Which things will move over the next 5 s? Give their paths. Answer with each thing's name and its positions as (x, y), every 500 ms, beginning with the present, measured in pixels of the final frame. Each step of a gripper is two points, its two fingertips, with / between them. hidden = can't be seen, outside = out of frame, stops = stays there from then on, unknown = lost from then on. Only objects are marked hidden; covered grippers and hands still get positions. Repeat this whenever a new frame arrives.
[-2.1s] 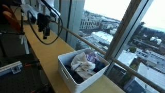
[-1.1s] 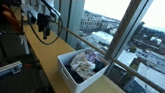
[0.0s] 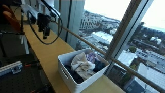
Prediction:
purple checked garment: (91, 58) (91, 58) (91, 58) (91, 58) (91, 58) (90, 60) (88, 60) (85, 58) (82, 51) (73, 42) (54, 27)
small beige cloth: (79, 61) (79, 61) (79, 61) (79, 61) (78, 62) (77, 66) (74, 64) (73, 58) (73, 42) (63, 19) (50, 5)
cream towel: (85, 70) (85, 70) (85, 70) (85, 70) (85, 71) (83, 73) (81, 72) (78, 71) stops
dark navy garment: (86, 70) (86, 70) (86, 70) (86, 70) (86, 70) (86, 71) (84, 70) (82, 70) stops
gripper: (45, 39)/(40, 32) (48, 39)/(44, 32) (73, 41)/(67, 35) (85, 53)/(78, 48) (87, 66)/(80, 61) (83, 75)/(77, 70) (79, 71)/(77, 69) (72, 59)/(72, 59) (76, 38)/(76, 38) (65, 16)/(65, 16) outside

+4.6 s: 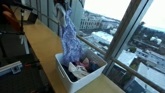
purple checked garment: (71, 41) (50, 23) (46, 23) (59, 33) (60, 39) (59, 44) (58, 49) stops
small beige cloth: (60, 14) (47, 3) (48, 6) (54, 15) (56, 26) (57, 38) (58, 48) stops
dark navy garment: (82, 70) (82, 70) (82, 70) (82, 70) (82, 70) (82, 70) (82, 70) (82, 70) (82, 70) (81, 70) (78, 68)
pink garment: (82, 65) (82, 65) (82, 65) (82, 65) (82, 65) (82, 65) (82, 65) (82, 65) (81, 65) (80, 65) (78, 62)
gripper: (62, 12)/(62, 12) outside (50, 1)/(50, 1) (58, 14)/(58, 14) (58, 21)/(57, 21) (67, 25)/(62, 22) (79, 38)/(72, 34) (90, 57)/(82, 53) (94, 69)/(87, 65) (88, 70)/(82, 65) (85, 69)/(82, 66)

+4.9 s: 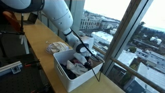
cream towel: (77, 69) (78, 68) (79, 68) (80, 69) (81, 71) stops
dark navy garment: (78, 69) (78, 65) (78, 61) (78, 50) (79, 35) (72, 26) (56, 22) (59, 29) (61, 38) (61, 41) (61, 42)
pink garment: (78, 63) (76, 59) (75, 54) (73, 42) (72, 24) (64, 13) (49, 11) (54, 23) (54, 36) (53, 40) (53, 42)
red and white printed cloth: (89, 62) (90, 60) (91, 59) (90, 46) (89, 27) (80, 16) (64, 15) (66, 31) (67, 42) (67, 45) (67, 45)
gripper: (85, 69)/(82, 66) (84, 67)/(82, 66) (85, 57)/(84, 56) (91, 37)/(90, 36) (88, 9)/(87, 9) outside outside (65, 19)/(64, 19) (62, 27)/(61, 27) (69, 27)/(64, 26) (84, 35)/(78, 33)

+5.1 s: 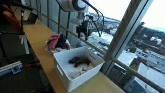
dark brown plush toy: (80, 61) (80, 61) (80, 62) (80, 61) (81, 59) (89, 48) (88, 32) (72, 25) (67, 33) (65, 36) (63, 39)
gripper: (86, 40)/(80, 38) (85, 56)/(79, 52) (81, 63)/(76, 59) (78, 66)/(75, 63) (77, 64)/(76, 63) (88, 53)/(87, 53) (87, 30)/(86, 30) (70, 29)/(69, 28) (65, 36)/(64, 36) (66, 38)/(62, 37) (79, 44)/(72, 41)

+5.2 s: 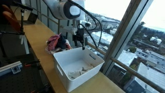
cream towel: (81, 72) (81, 72) (81, 72) (80, 72) (78, 66) (78, 51) (69, 31) (58, 28) (55, 33) (56, 42) (56, 42)
dark brown plush toy: (62, 41) (61, 44) (59, 48) (58, 50) (58, 50) (58, 50) (58, 50) (58, 50) (58, 50) (58, 51) (58, 51)
gripper: (83, 49)/(76, 46) (88, 65)/(81, 60) (86, 73)/(79, 68) (83, 75)/(79, 71) (77, 65)/(76, 64) (81, 44)/(80, 44) (72, 22)/(71, 22) (57, 19)/(56, 19) (58, 27)/(57, 26) (63, 31)/(59, 29) (68, 30)/(62, 27)

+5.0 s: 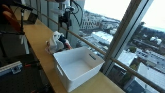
purple checked garment: (57, 50) (57, 50) (57, 50) (57, 50) (57, 50) (57, 50) (57, 50) (57, 50) (57, 49) (56, 49) (55, 48)
cream towel: (56, 42) (56, 42) (56, 42) (56, 42) (56, 43) (56, 43) (54, 46) (52, 45) (51, 40) (48, 30) (45, 20)
dark navy garment: (61, 43) (61, 43) (61, 43) (61, 43) (61, 43) (61, 43) (60, 43) (57, 42) (55, 39) (54, 35) (53, 30)
red and white printed cloth: (67, 45) (67, 45) (67, 45) (67, 45) (67, 45) (67, 45) (66, 45) (64, 44) (63, 43) (63, 40) (63, 38)
gripper: (68, 30)/(62, 27) (68, 30)/(62, 27) (66, 31)/(60, 29) (56, 34)/(50, 34) (55, 33)/(49, 34) (59, 39)/(53, 40) (57, 48)/(52, 47) (54, 47)/(52, 47) (49, 40)/(49, 40) (47, 30)/(47, 30) (49, 21)/(49, 21)

